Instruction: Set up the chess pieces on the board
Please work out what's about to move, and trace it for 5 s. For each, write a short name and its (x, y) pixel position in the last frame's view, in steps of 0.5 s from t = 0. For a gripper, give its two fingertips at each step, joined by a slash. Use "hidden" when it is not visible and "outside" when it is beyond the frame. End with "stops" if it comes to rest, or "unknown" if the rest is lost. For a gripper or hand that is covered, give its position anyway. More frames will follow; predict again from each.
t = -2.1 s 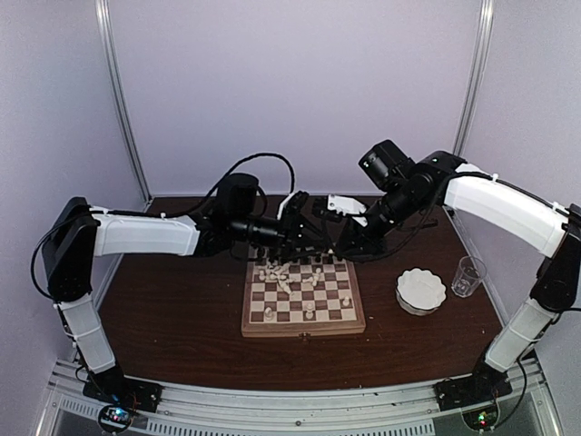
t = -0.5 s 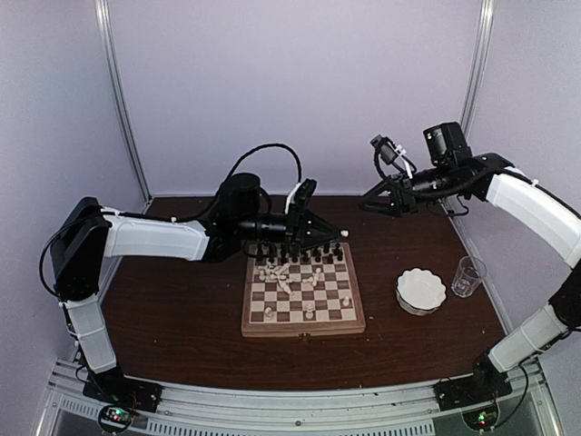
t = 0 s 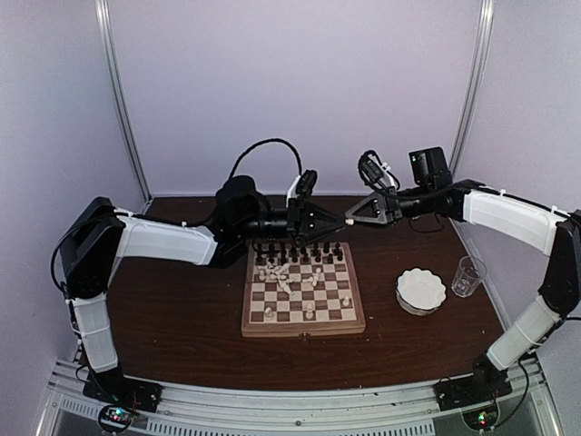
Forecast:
robot's left gripper: (343, 224)/(344, 221) (345, 225)/(345, 222) (344, 221)/(344, 218) (344, 222)/(344, 219) (300, 221)/(313, 217) (213, 209)/(230, 206) (213, 213)/(230, 210) (214, 213)/(231, 210) stops
robot's right gripper: (346, 217)/(346, 220) (347, 211)/(345, 216) (350, 215)/(348, 218) (349, 218)/(348, 219) (348, 217)/(349, 216) (325, 275)/(325, 272) (329, 292)/(328, 290) (334, 299)/(334, 296) (335, 302)/(335, 300) (336, 304)/(335, 299) (336, 307)/(335, 296)

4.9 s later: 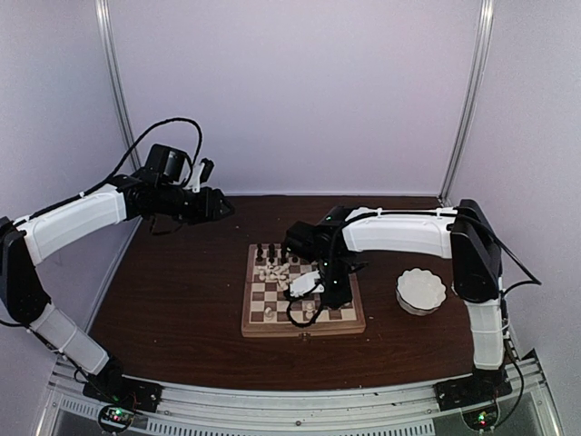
white chess pawn: hidden (308, 280) (308, 280) (308, 280) (308, 280) (308, 280) (309, 280) (311, 279) (313, 273) (307, 271) (299, 256)
white chess pawn: hidden (318, 273) (318, 273) (318, 273) hidden hidden hidden (313, 276) (312, 270) (306, 267) (298, 248)
white chess rook: hidden (317, 279) (317, 279) (317, 279) (317, 279) (317, 279) (317, 279) (317, 278) (319, 273) (313, 268) (306, 250)
robot's left gripper: (217, 215)/(234, 211) (221, 220)/(237, 218) (231, 220)/(245, 219) (238, 227)/(250, 225) (239, 224)/(251, 222) (239, 224)/(252, 222) (239, 224)/(252, 222) (240, 225)/(252, 222) (249, 233)/(260, 230) (263, 241)/(272, 235) (272, 246)/(281, 238)
robot's right gripper: (336, 307)/(335, 296) (337, 282)/(337, 268) (338, 263)/(339, 252) (330, 276)/(326, 262) (320, 279)/(313, 263) (322, 287)/(316, 273) (324, 287)/(320, 276) (326, 282)/(325, 277) (330, 280)/(329, 277) (320, 269)/(320, 266) (311, 252)/(311, 249)

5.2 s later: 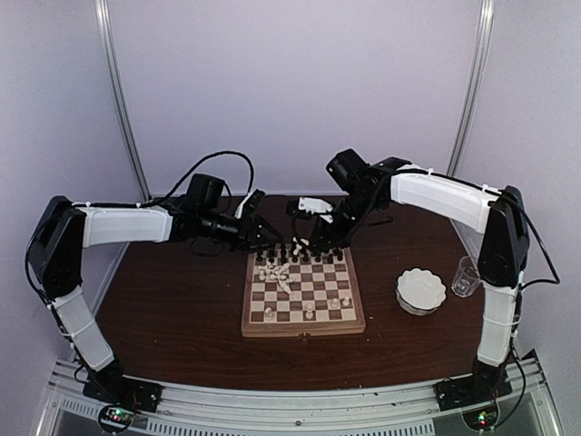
white chess pawn: (296, 251) (302, 224) (305, 217) (306, 212) (307, 210) (308, 210) (312, 208) (315, 207) hidden hidden hidden
white chess pawn: (296, 241) (304, 214) (305, 208) (306, 202) (308, 200) (309, 199) (335, 210) (358, 219) (371, 220) (385, 221) (388, 221)
white chess rook: (303, 243) (310, 220) (310, 215) (311, 211) (313, 208) (315, 207) (340, 218) (363, 226) (376, 228) (389, 229) (391, 228)
robot's left gripper: (274, 246)/(282, 240) (279, 220)/(285, 221) (299, 220)/(302, 221) (305, 213)/(307, 214) (306, 214)/(307, 214) (306, 215)/(306, 215) (308, 224)/(309, 224) (310, 216)/(313, 217) (310, 281)/(312, 282) (314, 297)/(316, 299) (314, 303)/(317, 305)
robot's right gripper: (312, 248)/(312, 245) (316, 228)/(317, 226) (315, 225)/(315, 224) (316, 220)/(316, 219) (318, 217)/(318, 216) (319, 216)/(319, 215) (329, 216)/(330, 215) (370, 242)/(371, 239) (389, 240)/(391, 238) (395, 236)/(396, 234) (396, 235)/(397, 233)

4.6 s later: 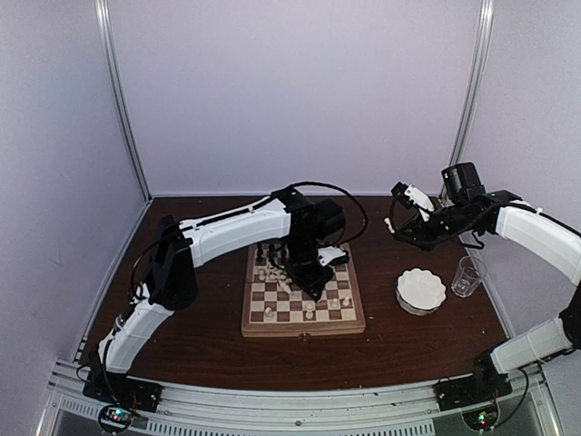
white chess pawn: (388, 222) (388, 221) (388, 221) (388, 221) (388, 221) (374, 228) (359, 241) (358, 245) (359, 245) (354, 247) (310, 268)
white chess rook: (391, 229) (391, 228) (391, 228) (391, 228) (392, 229) (381, 235) (367, 248) (364, 250) (364, 249) (366, 250) (374, 257)
robot's left gripper: (314, 299)/(317, 301) (315, 303)/(317, 305) (315, 303)/(321, 308) (317, 302)/(324, 308) (312, 291)/(322, 300) (317, 224)/(330, 227) (342, 232)/(352, 229) (354, 241)/(361, 238) (355, 243)/(361, 241) (356, 245)/(358, 245) (305, 266)/(308, 267)
robot's right gripper: (395, 236)/(397, 234) (396, 235)/(397, 233) (395, 235)/(397, 233) (395, 236)/(397, 233) (395, 236)/(397, 233) (384, 242)/(385, 239) (369, 258)/(369, 255) (368, 259)/(368, 256) (368, 257)/(368, 254) (368, 257)/(368, 254) (376, 262)/(377, 259)

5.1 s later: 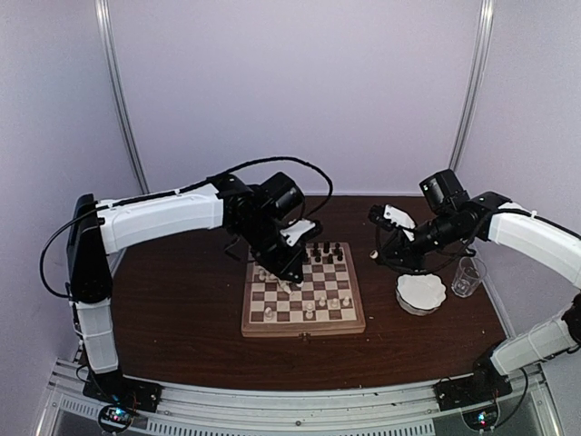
white chess pawn: (299, 283) (298, 292) (304, 298) (308, 302) stops
white chess rook: (375, 255) (375, 255) (376, 255) (376, 255) (376, 255) (376, 255) (369, 252) (361, 255) hidden hidden hidden
robot's left gripper: (297, 279)/(300, 281) (298, 288)/(301, 290) (304, 296)/(307, 298) (306, 299)/(309, 301) (307, 302)/(311, 305) (304, 298)/(314, 305) (311, 250)/(324, 257) (352, 253)/(362, 253) (359, 252)/(367, 250) (357, 259)/(363, 257) (360, 259)/(363, 257)
robot's right gripper: (377, 261)/(377, 258) (377, 261)/(378, 258) (378, 261)/(379, 258) (378, 261)/(379, 258) (378, 261)/(379, 258) (378, 261)/(379, 258) (376, 255)/(376, 252) (362, 262)/(362, 259) (361, 265)/(361, 262) (362, 264)/(363, 261) (365, 264)/(365, 258)

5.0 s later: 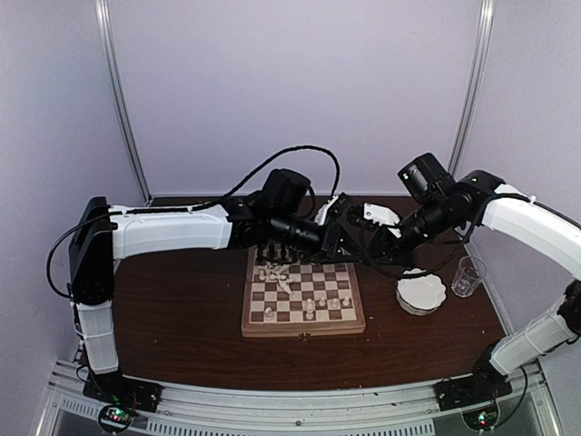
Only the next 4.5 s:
white chess rook: hidden (360, 238) (361, 228) (361, 224) (361, 221) (355, 270) hidden hidden hidden hidden
robot's left gripper: (360, 259)/(363, 258) (349, 248)/(352, 247) (354, 227)/(356, 225) (355, 225)/(356, 223) (344, 235)/(353, 230) (253, 193)/(268, 191) (221, 209)/(237, 208) stops
robot's right gripper: (364, 263)/(365, 259) (383, 224)/(384, 219) (367, 226)/(364, 230) (363, 225)/(361, 228) (364, 225)/(363, 225) (359, 274)/(359, 271) (357, 306)/(356, 301) (357, 312)/(356, 307) (353, 313)/(352, 309) (352, 313)/(351, 309)

